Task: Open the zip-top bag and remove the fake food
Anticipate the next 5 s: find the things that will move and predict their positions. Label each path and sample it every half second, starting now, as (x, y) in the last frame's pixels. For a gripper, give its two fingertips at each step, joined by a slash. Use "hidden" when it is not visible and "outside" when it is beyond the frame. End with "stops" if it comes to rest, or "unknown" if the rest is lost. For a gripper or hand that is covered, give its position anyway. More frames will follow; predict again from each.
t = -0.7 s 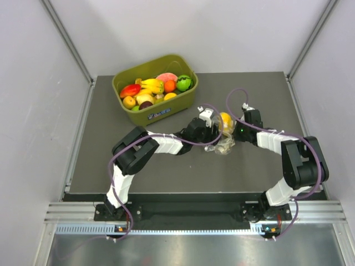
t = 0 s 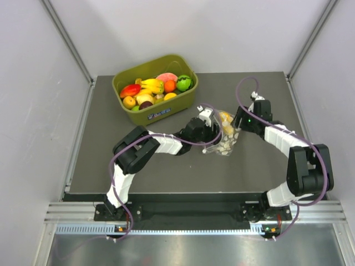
clear zip-top bag with white dots: (224, 134) (223, 134) (223, 133) (221, 129) (221, 128) (220, 131) (220, 135) (219, 134) (215, 134) stops
yellow fake mango: (226, 123) (226, 122) (226, 122) (227, 119) (226, 119) (224, 125) (219, 129) (205, 127) (170, 106) (147, 85) (151, 87)
robot's left gripper: (214, 133)/(223, 136) (215, 132)/(224, 136) (217, 128)/(227, 131) (222, 124)/(232, 128) (223, 125)/(232, 128) (215, 131)/(223, 135) (210, 136)/(218, 141) (197, 131)/(206, 137) (163, 112)/(174, 115) (136, 94)/(148, 92) (132, 88)/(150, 87)
robot's right gripper: (232, 124)/(243, 126) (234, 120)/(235, 121) (234, 128)/(234, 128) (234, 128)/(234, 128) (233, 129)/(233, 129) (235, 131)/(235, 131) (238, 132)/(238, 132) (240, 132)/(240, 132) (235, 129)/(247, 132) (236, 125)/(252, 128) (236, 124)/(252, 127)

